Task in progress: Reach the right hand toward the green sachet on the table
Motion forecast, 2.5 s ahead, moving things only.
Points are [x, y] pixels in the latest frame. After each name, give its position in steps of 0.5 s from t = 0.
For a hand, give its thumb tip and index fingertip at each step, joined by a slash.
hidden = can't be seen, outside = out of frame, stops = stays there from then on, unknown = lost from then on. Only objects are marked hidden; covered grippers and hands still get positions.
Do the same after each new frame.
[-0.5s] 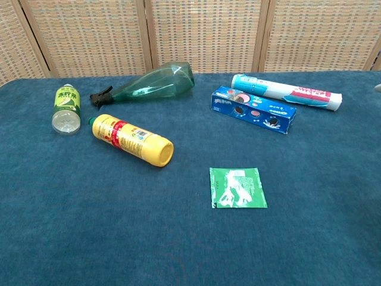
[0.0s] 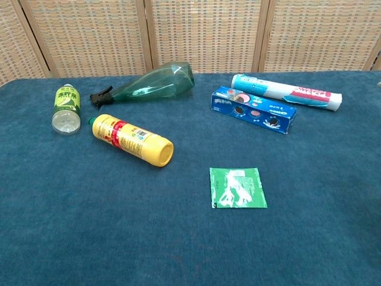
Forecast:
silver and black robot hand: [380, 160]/[377, 85] outside [332, 152]/[302, 62] [298, 156]/[264, 97] [270, 163]/[236, 147] [259, 185]/[227, 172]

